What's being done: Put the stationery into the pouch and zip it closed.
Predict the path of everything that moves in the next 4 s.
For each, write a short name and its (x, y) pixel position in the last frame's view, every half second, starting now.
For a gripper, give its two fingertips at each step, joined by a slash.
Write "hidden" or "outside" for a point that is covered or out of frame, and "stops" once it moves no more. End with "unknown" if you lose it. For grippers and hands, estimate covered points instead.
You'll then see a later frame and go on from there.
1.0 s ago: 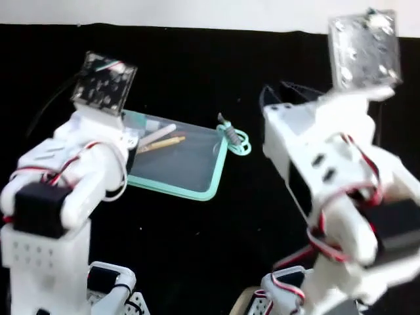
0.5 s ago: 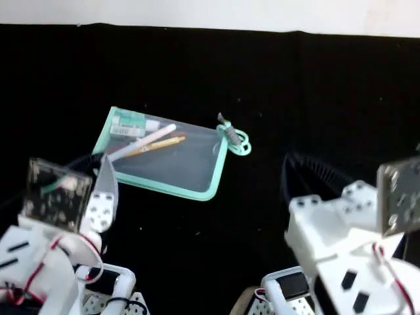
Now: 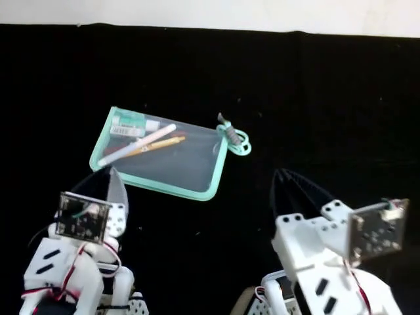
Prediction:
left gripper: (110, 166)/(113, 167) (94, 165)/(97, 165) (96, 173)/(99, 174) (105, 210)/(108, 211) (103, 218)/(107, 219) stops
right gripper: (277, 171)/(282, 169) (255, 163)/(260, 161) (272, 177)/(276, 177) (266, 200)/(270, 199) (267, 218)/(271, 217) (268, 221)/(272, 220) stops

